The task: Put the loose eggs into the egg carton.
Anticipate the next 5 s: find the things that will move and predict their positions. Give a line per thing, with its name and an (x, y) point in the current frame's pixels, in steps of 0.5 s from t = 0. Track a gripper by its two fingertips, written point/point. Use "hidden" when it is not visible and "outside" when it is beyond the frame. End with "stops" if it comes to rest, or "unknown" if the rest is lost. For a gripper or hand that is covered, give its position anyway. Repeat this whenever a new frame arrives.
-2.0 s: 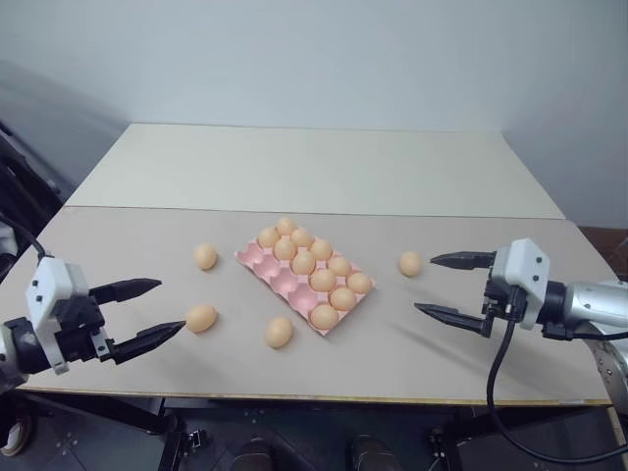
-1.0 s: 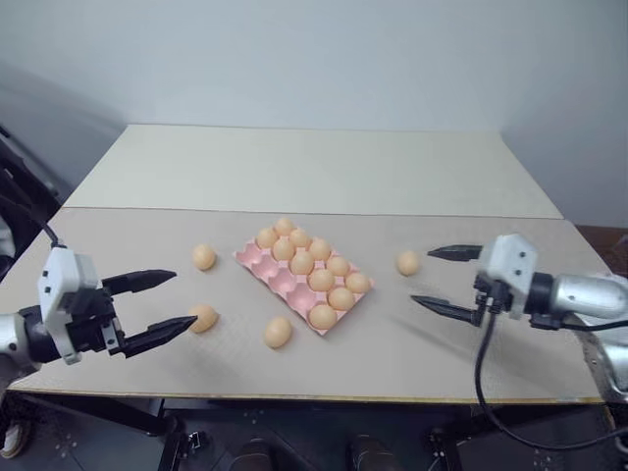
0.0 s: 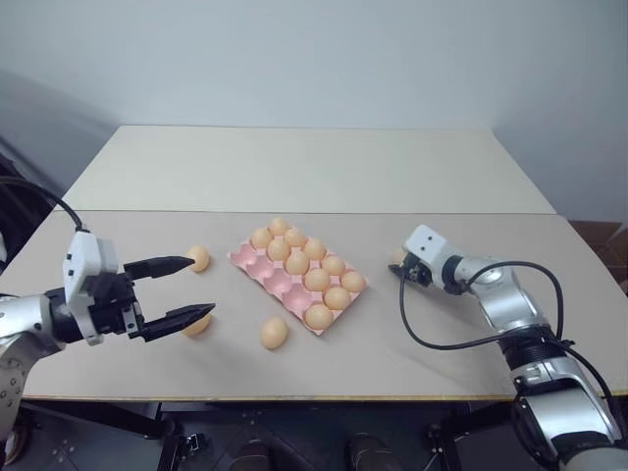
brown egg: (404, 259) (320, 251) (298, 274) (294, 296) (299, 295) stops
brown egg: (195, 321) (195, 321) (192, 321) (195, 321) (195, 320) (198, 319) (198, 319) (202, 318) (229, 291) (256, 265) (275, 264)
left gripper: (195, 261)/(216, 305) (197, 258)/(211, 306) (203, 281)/(207, 332) (202, 280)/(207, 332) (152, 281)/(166, 324) (146, 283)/(160, 326) (159, 278)/(176, 319) (191, 287)/(213, 320) (230, 268)/(246, 295) (268, 250)/(280, 269) (284, 243)/(295, 264)
right gripper: (408, 253)/(388, 266) (319, 236)/(308, 262) (291, 261)/(283, 288) (293, 253)/(281, 295) (401, 273)/(394, 321) (411, 277)/(407, 327) (409, 270)/(404, 321) (401, 267)/(397, 319) (403, 266)/(397, 318) stops

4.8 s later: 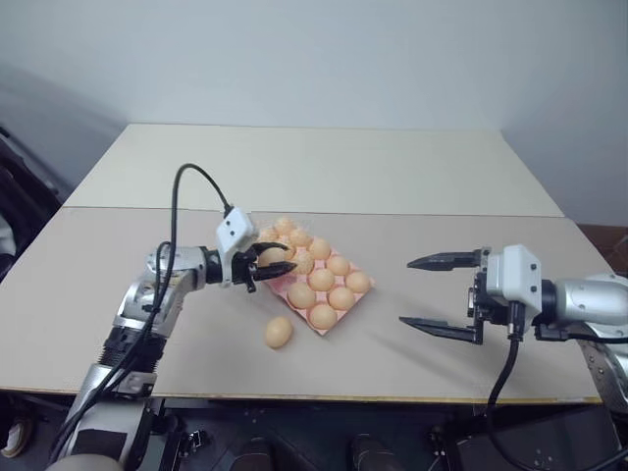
brown egg: (272, 259) (279, 271) (286, 284) stops
brown egg: hidden hidden hidden hidden hidden (206, 256) (207, 255) (210, 253) (240, 250) (262, 254) (266, 261)
left gripper: (289, 248)/(297, 265) (278, 236)/(291, 262) (267, 224)/(285, 259) (212, 237)/(234, 272) (168, 256)/(194, 290) (154, 252)/(184, 280) (186, 235)/(215, 249) (209, 242)/(232, 253) (250, 239)/(264, 253) (267, 243)/(275, 261) (212, 248)/(221, 276)

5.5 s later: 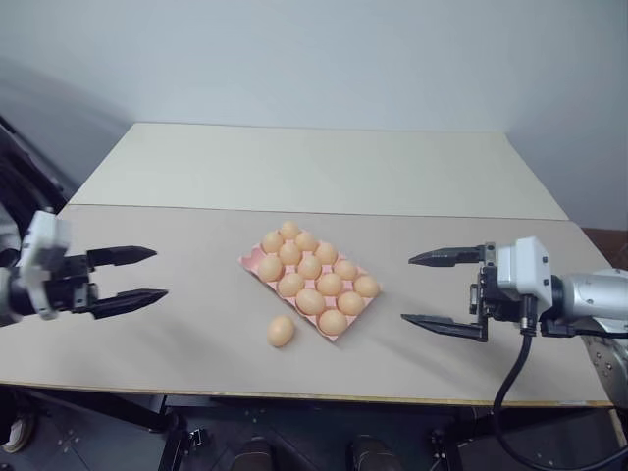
brown egg: (281, 331) (279, 332) (279, 332) (274, 325) (260, 322) (259, 323) (268, 330) (280, 337) (285, 341) (278, 334) (245, 297)
left gripper: (157, 253)/(168, 291) (148, 266)/(157, 309) (252, 285)/(267, 323) (274, 310)/(303, 332) (281, 305)/(291, 316) (280, 299)/(284, 309) (270, 289)/(279, 310) (275, 293)/(287, 322) (293, 311)/(303, 341) (295, 319)/(301, 341) (265, 287)/(270, 303)
right gripper: (408, 261)/(400, 315) (415, 269)/(412, 323) (415, 265)/(410, 319) (418, 264)/(410, 319) (417, 262)/(408, 317) (415, 261)/(406, 316) (413, 261)/(403, 315) stops

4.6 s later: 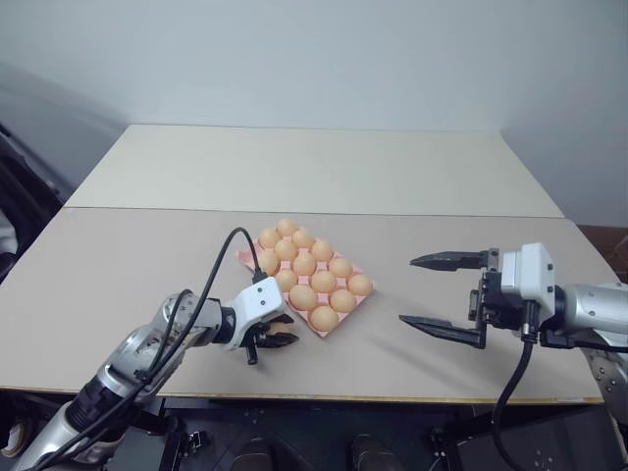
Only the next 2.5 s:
brown egg: (278, 332) (237, 288) (242, 230) (251, 243) (252, 249) (250, 249)
left gripper: (294, 321)/(299, 339) (257, 279)/(263, 294) (258, 216)/(268, 227) (255, 217)/(276, 238) (220, 212)/(245, 241) (184, 218)/(207, 252)

